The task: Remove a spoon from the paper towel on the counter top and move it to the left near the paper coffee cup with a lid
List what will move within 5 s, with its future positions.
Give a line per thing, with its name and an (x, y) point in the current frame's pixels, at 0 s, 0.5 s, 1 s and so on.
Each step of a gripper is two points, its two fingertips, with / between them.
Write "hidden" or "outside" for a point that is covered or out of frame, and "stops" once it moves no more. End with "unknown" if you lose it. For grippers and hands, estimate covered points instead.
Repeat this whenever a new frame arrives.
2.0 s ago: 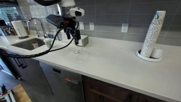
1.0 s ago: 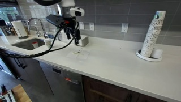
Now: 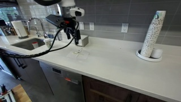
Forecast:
gripper: (77, 44)/(70, 40) (75, 39)/(67, 36) (65, 31)/(56, 30) (63, 34)/(53, 34) (69, 43)/(60, 45) (74, 45)/(66, 47) (73, 45)/(65, 47) (74, 47)/(67, 50) (76, 50)/(70, 53) (78, 51)/(73, 55) (78, 52)/(75, 55)

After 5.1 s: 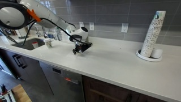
pale yellow plastic spoon: (77, 54) (77, 54) (77, 53) (75, 51) (70, 46) (64, 43) (62, 43) (57, 43) (54, 45) (54, 47) (55, 48)
gripper: (78, 53)/(75, 55) (78, 53)/(76, 55) (78, 53)/(77, 54) (75, 51)/(74, 51) (70, 46)/(69, 46) (63, 42)/(62, 42) (61, 42)/(60, 42) (58, 42)/(57, 42) (55, 44)/(54, 44) (55, 46)/(54, 46) (57, 47)/(55, 47)

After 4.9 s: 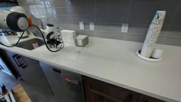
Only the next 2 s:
gripper: (56, 47)/(55, 47) (59, 44)/(54, 44) (59, 43)/(51, 42) (55, 39)/(46, 38) (55, 34)/(46, 35)

